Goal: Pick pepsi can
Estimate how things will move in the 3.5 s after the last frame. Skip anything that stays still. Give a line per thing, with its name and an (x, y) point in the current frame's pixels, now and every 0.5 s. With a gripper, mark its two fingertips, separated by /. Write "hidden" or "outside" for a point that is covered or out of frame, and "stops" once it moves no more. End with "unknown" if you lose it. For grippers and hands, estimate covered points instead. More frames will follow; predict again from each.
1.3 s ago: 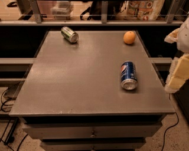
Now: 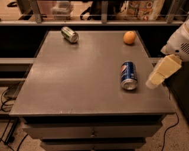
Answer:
robot gripper: (149, 86)/(150, 80) (140, 82)/(142, 76) (137, 80)/(140, 75) (129, 80)/(133, 75) (118, 80)/(123, 74) (109, 81)/(118, 74) (115, 81)/(126, 74) (119, 78)/(128, 70)

